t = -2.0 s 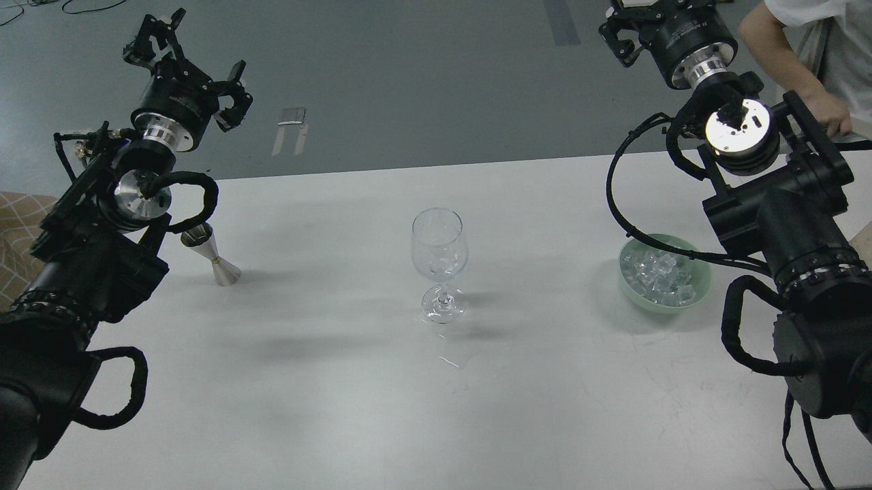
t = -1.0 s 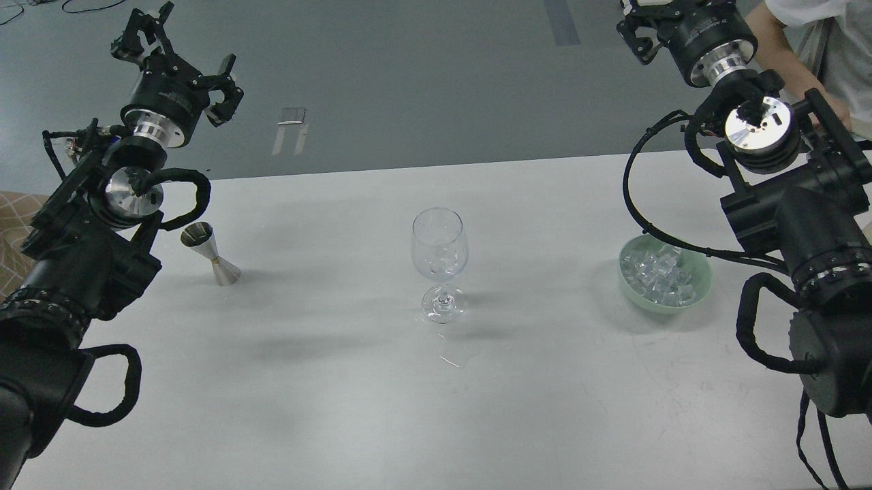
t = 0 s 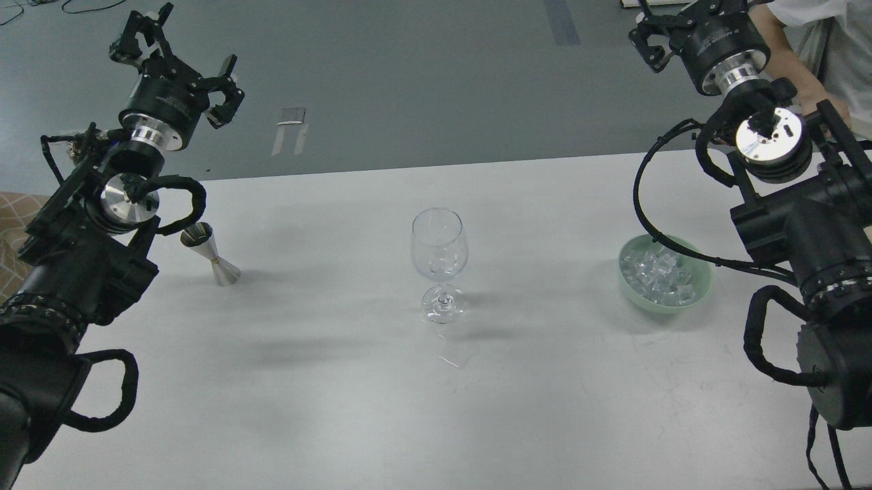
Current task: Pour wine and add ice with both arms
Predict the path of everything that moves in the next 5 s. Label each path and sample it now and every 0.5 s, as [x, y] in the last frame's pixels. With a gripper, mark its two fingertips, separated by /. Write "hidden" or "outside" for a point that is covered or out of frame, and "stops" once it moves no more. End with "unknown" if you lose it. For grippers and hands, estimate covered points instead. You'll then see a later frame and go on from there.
robot's left gripper: [169, 7]/[229, 54] [170, 5]/[231, 51] [164, 20]/[222, 68] [187, 36]/[242, 93] [151, 37]/[180, 101] [130, 57]/[158, 118] [256, 193]/[224, 209] [221, 251]/[175, 254] [199, 185]/[181, 222] [108, 180]/[139, 231] [72, 179]/[122, 227]
robot's right gripper: outside outside/[647, 1] outside/[660, 13] outside/[689, 30] outside/[698, 33] outside/[700, 36] outside/[704, 37] outside/[701, 41] [776, 13]/[705, 61] [783, 11]/[712, 60] [784, 7]/[712, 57]

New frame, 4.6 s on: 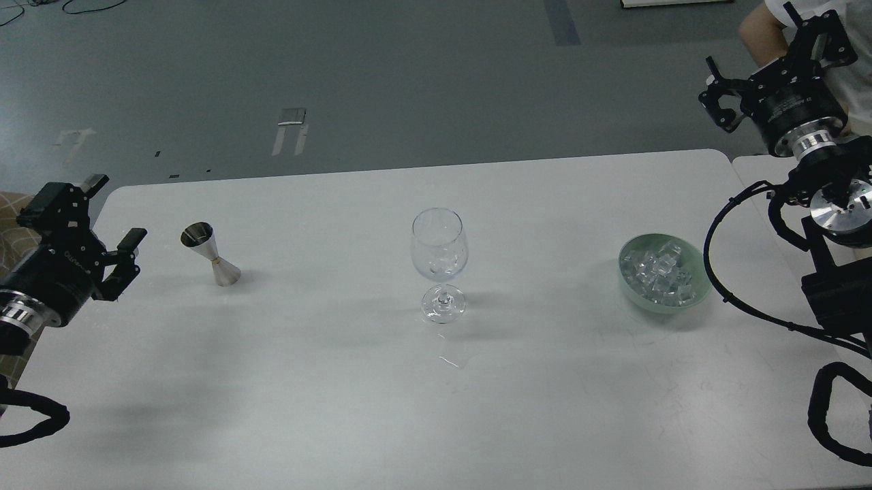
robot's left gripper: [98, 179]/[134, 228] [57, 186]/[113, 232] [66, 226]/[124, 263] [77, 248]/[140, 279] [118, 257]/[179, 279] [150, 258]/[206, 273] [153, 256]/[209, 267] [165, 267]/[219, 277] [170, 250]/[223, 262] [167, 249]/[221, 259] [184, 256]/[234, 262]
robot's right gripper: [784, 10]/[713, 59] [786, 11]/[714, 60] [785, 29]/[715, 77] [783, 34]/[713, 81] [783, 44]/[715, 90] [783, 47]/[715, 94] [783, 49]/[716, 95] [783, 51]/[715, 97] [783, 60]/[717, 105] [777, 65]/[713, 111] [799, 60]/[733, 107]

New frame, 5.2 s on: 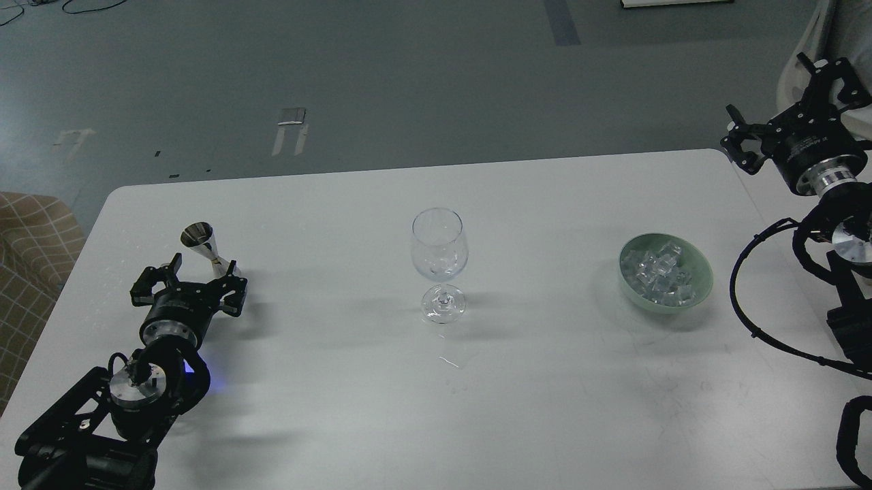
robot's left gripper: [181, 258]/[228, 263] [181, 260]/[229, 265] [184, 255]/[228, 259] [190, 252]/[233, 256] [187, 249]/[228, 252] [190, 250]/[235, 253] [188, 246]/[229, 248] [191, 239]/[223, 240] [201, 246]/[222, 246] stops
robot's right gripper: [799, 61]/[733, 107] [796, 67]/[732, 113] [797, 66]/[733, 112] [799, 69]/[734, 115] [798, 73]/[734, 119] [798, 76]/[734, 122] [797, 78]/[733, 123] [812, 71]/[746, 117] [818, 66]/[752, 114] [824, 66]/[758, 114] [827, 66]/[760, 114]

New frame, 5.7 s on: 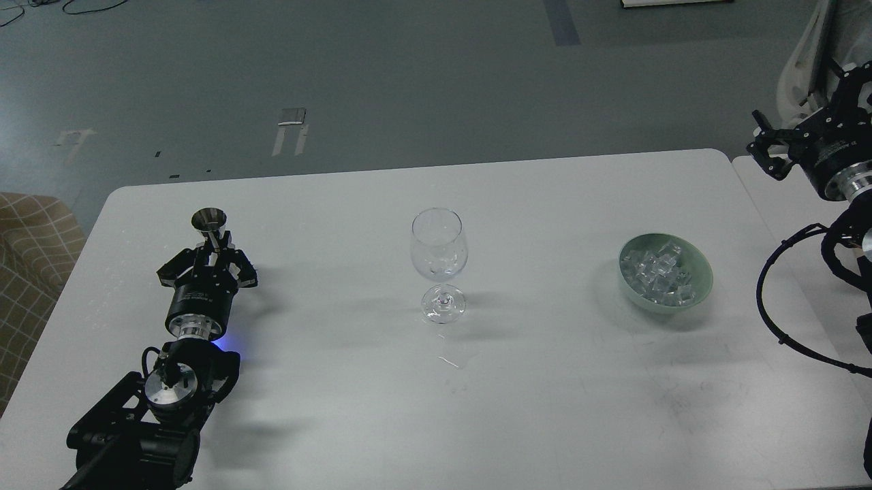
steel jigger: [214, 241] [213, 219] [214, 194] [226, 175] [270, 191] [338, 204] [369, 204] [381, 204] [388, 192] [399, 192] [406, 192]
robot's left gripper: [215, 234]/[223, 234] [224, 215]/[225, 215] [208, 179]/[208, 179] [239, 157]/[239, 157] [285, 178]/[285, 178] [351, 189]/[351, 189] [375, 192]/[375, 192] [396, 192]/[396, 192] [402, 181]/[402, 181] [411, 178]/[411, 178] [417, 178]/[417, 178]
robot's right gripper: [826, 65]/[760, 113] [835, 64]/[768, 113] [838, 65]/[771, 114] [837, 66]/[770, 115] [842, 71]/[775, 120] [843, 77]/[777, 125] stops

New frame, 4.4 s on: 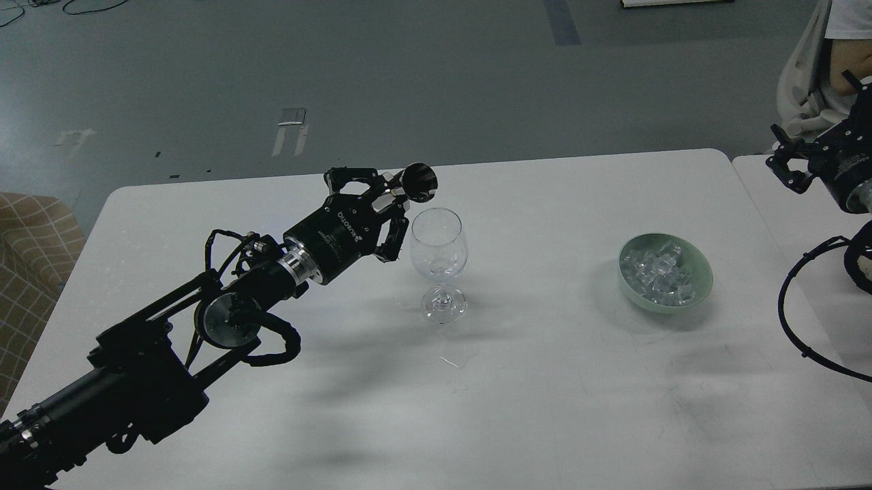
steel jigger: [398, 192] [405, 192] [407, 191] [403, 189] [411, 184] [412, 177] [413, 173] [413, 173] [412, 167] [410, 162] [411, 156]
robot's left gripper: [411, 178]/[411, 178] [416, 179]/[416, 179] [419, 177]/[419, 177] [415, 175]/[415, 175] [423, 170]/[423, 170] [422, 162]/[422, 162] [426, 160]/[426, 160] [426, 161]/[426, 161] [430, 153]/[430, 153] stops
robot's right gripper: [844, 79]/[778, 128] [844, 82]/[778, 130] [845, 82]/[779, 130] [846, 81]/[780, 130] [848, 80]/[781, 129] [853, 78]/[786, 127] [858, 77]/[790, 126] [863, 75]/[794, 124] [865, 74]/[796, 124] [867, 74]/[798, 123] [871, 71]/[802, 121]

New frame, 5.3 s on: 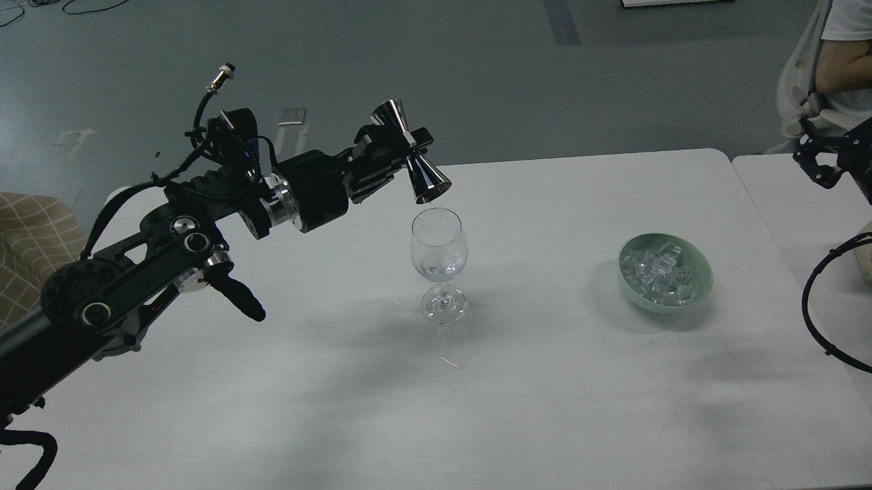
steel jigger: [411, 152] [350, 154] [268, 165] [200, 207] [172, 241] [194, 234] [203, 232] [208, 238] [209, 243] [203, 248] [191, 252]
robot's left gripper: [425, 140]/[425, 140] [379, 103]/[379, 103] [277, 133]/[277, 133] [195, 209]/[195, 209] [176, 238]/[176, 238] [198, 225]/[198, 225] [205, 228]/[205, 228] [211, 234]/[214, 234] [201, 239]/[226, 240] [184, 227]/[227, 230] [153, 220]/[204, 222]
robot's right gripper: outside/[807, 120] outside/[812, 120] outside/[820, 120] outside/[814, 119] outside/[816, 124] outside/[818, 128] outside/[820, 131] outside/[823, 131] outside/[823, 133] stops

